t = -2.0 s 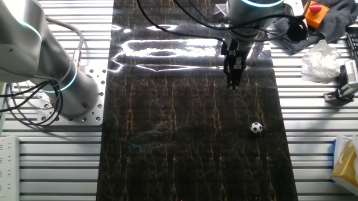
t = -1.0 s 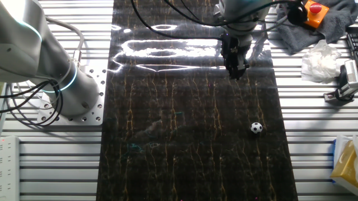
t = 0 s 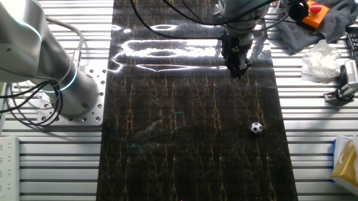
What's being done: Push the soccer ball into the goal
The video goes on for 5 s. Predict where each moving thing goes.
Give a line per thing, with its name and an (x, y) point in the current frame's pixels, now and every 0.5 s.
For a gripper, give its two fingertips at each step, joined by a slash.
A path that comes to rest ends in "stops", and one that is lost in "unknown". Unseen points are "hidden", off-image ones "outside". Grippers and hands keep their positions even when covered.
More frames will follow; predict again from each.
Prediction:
gripper: (228, 66)/(233, 77) (228, 66)/(232, 77) (228, 66)/(232, 77) (228, 66)/(232, 77) (228, 66)/(233, 77) (229, 66)/(233, 76) (230, 63)/(235, 74) (229, 59)/(234, 70) (232, 59)/(237, 70) (236, 57)/(241, 68) (238, 69)/(244, 80)

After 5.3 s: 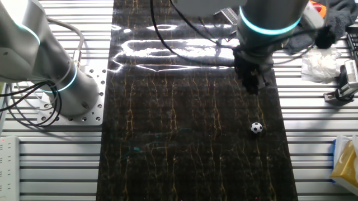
gripper: (241, 81)/(248, 92) (244, 80)/(253, 97) (251, 82)/(261, 98) (254, 83)/(264, 99) (252, 89)/(263, 104) (252, 89)/(263, 105) (253, 89)/(263, 105) (253, 89)/(262, 105) (254, 89)/(261, 106) (254, 89)/(261, 106) (255, 92)/(262, 109)

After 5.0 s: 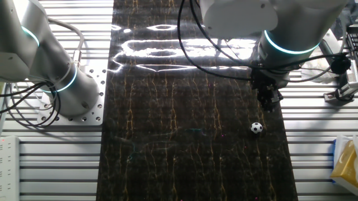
gripper: (255, 90)/(262, 107) (259, 105)/(267, 123) (275, 120)/(285, 137) (279, 122)/(289, 140) (279, 125)/(285, 141) (272, 128)/(277, 141) (268, 126)/(273, 141) (264, 121)/(269, 139) (264, 119)/(269, 137) (262, 116)/(266, 134) (260, 114)/(264, 131)

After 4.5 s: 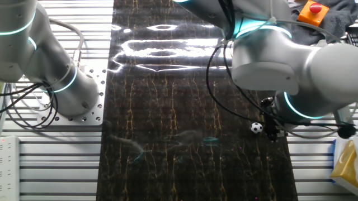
small black and white soccer ball: (256, 128) (256, 128) (255, 127) (251, 126) (249, 126) (249, 126) (249, 126) (249, 126) (249, 126) (249, 109) (250, 93)
gripper: (262, 116)/(266, 134) (260, 114)/(264, 131) (259, 112)/(262, 129) (262, 102)/(264, 119) (265, 105)/(269, 121) (262, 120)/(266, 134) (257, 119)/(260, 136) (252, 118)/(255, 135) (249, 114)/(250, 131) (252, 100)/(252, 116) (264, 88)/(264, 105)

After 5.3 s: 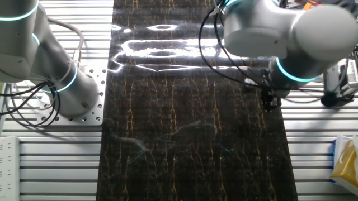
small black and white soccer ball: (250, 83) (251, 71) (254, 65) (260, 65) (264, 64) stops
gripper: (264, 88)/(264, 105) (263, 93)/(265, 110) stops

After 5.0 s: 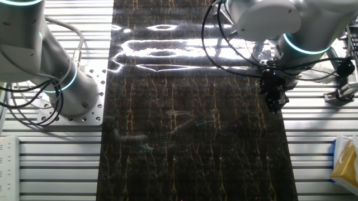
gripper: (262, 95)/(268, 111) (264, 98)/(267, 108) (273, 92)/(276, 102) (274, 91)/(277, 102) (277, 89)/(278, 100) (280, 84)/(280, 95) (280, 83)/(280, 94) (283, 80)/(282, 91) stops

